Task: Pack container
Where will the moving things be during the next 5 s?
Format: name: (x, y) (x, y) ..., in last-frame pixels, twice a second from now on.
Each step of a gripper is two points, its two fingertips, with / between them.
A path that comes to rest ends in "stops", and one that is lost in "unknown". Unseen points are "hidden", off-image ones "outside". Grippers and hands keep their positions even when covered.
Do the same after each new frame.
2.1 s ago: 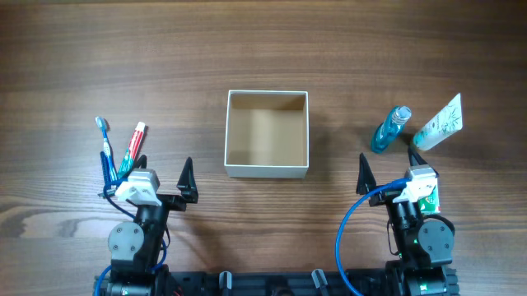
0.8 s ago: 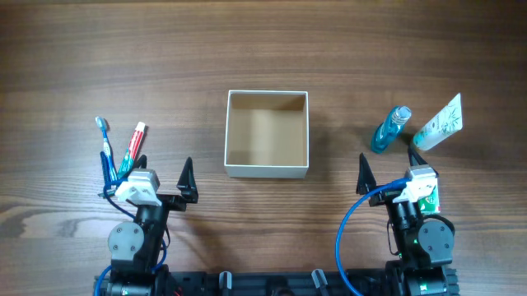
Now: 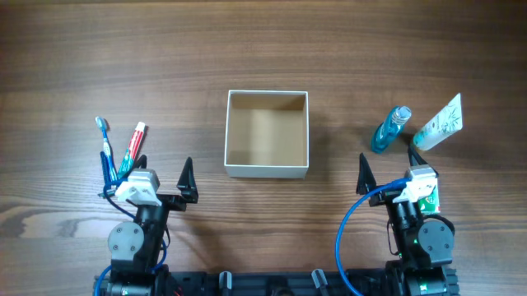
blue mouthwash bottle: (390, 129) (390, 129) (390, 129) (390, 129) (390, 129) (390, 129) (390, 128) (390, 124) (392, 118) stops
robot's left gripper: (146, 156)/(188, 159) (146, 156)/(188, 159) (136, 152)/(180, 149) (139, 140)/(183, 133) stops
robot's right gripper: (363, 154)/(407, 148) (365, 152)/(410, 145) (373, 144)/(418, 143) (361, 104)/(404, 109) (387, 102)/(427, 121) (382, 115)/(413, 132) (390, 122)/(404, 129) (395, 118)/(402, 121) (389, 116)/(407, 124) (391, 94)/(419, 106) (390, 97)/(410, 106)

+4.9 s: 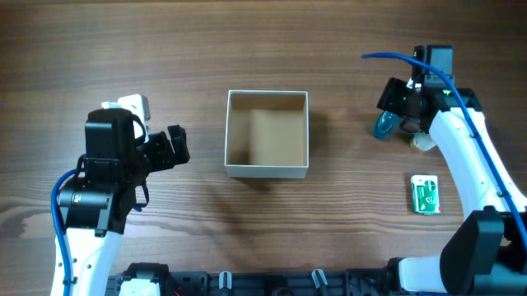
blue mouthwash bottle: (392, 117) (390, 115) (368, 124) (312, 120) (256, 116) (247, 115) (249, 123) (250, 123) (250, 123) (248, 121) (249, 109)
robot's right gripper: (387, 96)/(412, 107) (396, 98)/(407, 103) (369, 97)/(383, 98) (297, 78)/(311, 75) (251, 87)/(264, 87) (245, 89)/(257, 89) (239, 98)/(266, 96) (242, 111)/(270, 106) (244, 117)/(262, 112) (242, 111)/(256, 108) (244, 98)/(259, 97)

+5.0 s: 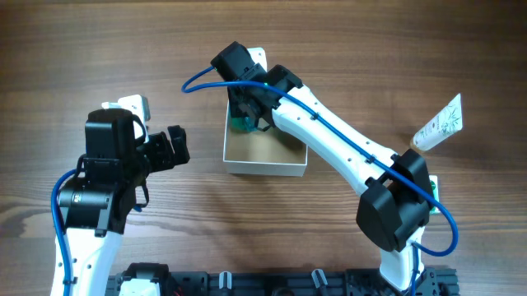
white lotion tube: (440, 126) (440, 126) (440, 126) hidden (440, 126) (436, 126) (432, 127) (388, 101) (317, 101) (288, 100) (288, 100)
robot's left gripper: (139, 141)/(183, 133) (139, 141)/(183, 133) (139, 141)/(183, 133) (139, 141)/(183, 133) (139, 141)/(183, 133) (139, 140)/(183, 133) (139, 140)/(183, 133) (139, 140)/(183, 133) (139, 140)/(183, 133) (116, 153)/(162, 142) (109, 154)/(156, 143)
robot's right gripper: (244, 98)/(259, 97) (245, 101)/(259, 100) (235, 103)/(265, 100) (296, 58)/(345, 62) (444, 91)/(493, 112) (430, 116)/(454, 125) (442, 116)/(444, 117) (394, 84)/(396, 84) (298, 83)/(299, 83) (292, 83)/(294, 83) (287, 81)/(298, 81)

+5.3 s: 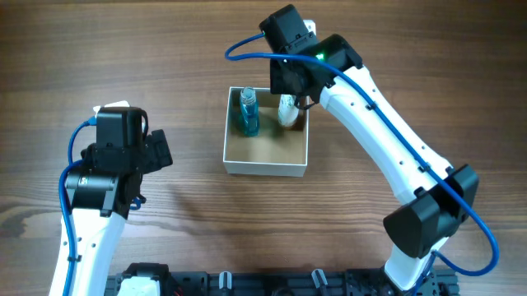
green soap packet: hidden hidden (426, 195) (424, 195) (423, 195) (422, 193) (427, 177) (429, 168) hidden (270, 143) (262, 145)
robot's right gripper: (285, 76)/(302, 76) (409, 80)/(447, 99) (386, 157)/(428, 181) (419, 164)/(458, 186) (404, 177)/(442, 196) (399, 182)/(432, 196) (406, 184)/(425, 193) (411, 117)/(434, 122) (297, 140)/(311, 118) (263, 150)/(271, 130) (256, 151)/(277, 113)

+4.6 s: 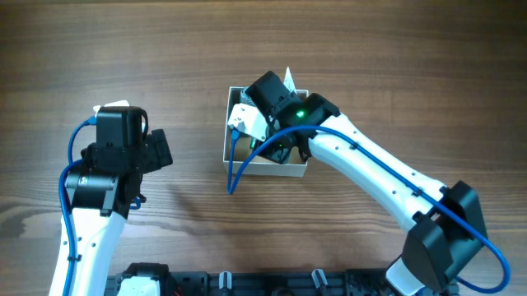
red and teal toothpaste tube: hidden hidden (132, 150) (132, 150) (135, 151) (143, 152) (162, 150) (203, 146) (245, 143) (269, 138) (275, 136)
robot's left gripper: (109, 154)/(156, 142) (109, 154)/(156, 142) (97, 146)/(142, 132) (115, 143)/(154, 136) (129, 144)/(165, 140) (143, 145)/(154, 144) (148, 145)/(149, 145) (216, 95)/(216, 95) (265, 126)/(265, 126) (232, 95)/(263, 129) (100, 121)/(147, 107)
robot's right gripper: (262, 150)/(270, 130) (262, 136)/(293, 100) (391, 102)/(437, 123) (383, 107)/(429, 125) (383, 110)/(429, 127) (384, 115)/(430, 132) (385, 116)/(431, 135) (385, 112)/(430, 132) (385, 111)/(429, 131) (388, 114)/(421, 127) (352, 121)/(353, 121)

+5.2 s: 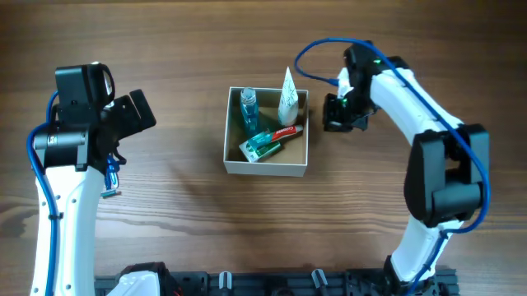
blue and white toothbrush: (108, 152) (108, 152) (108, 152) (108, 152) (108, 152) (108, 152) (109, 151) (111, 151) (115, 139) (122, 121) hidden
robot's left gripper: (96, 123)/(142, 107) (97, 123)/(143, 107) (97, 124)/(143, 107) (88, 133)/(133, 113) (72, 156)/(105, 129) (91, 149)/(117, 134) (101, 150)/(121, 141) (109, 148)/(114, 145) (111, 144)/(112, 144) (168, 83)/(169, 84) (253, 120)/(254, 121)
robot's right gripper: (327, 128)/(327, 128) (308, 125)/(308, 125) (304, 120)/(308, 121) (376, 94)/(413, 109) (380, 101)/(420, 115) stops

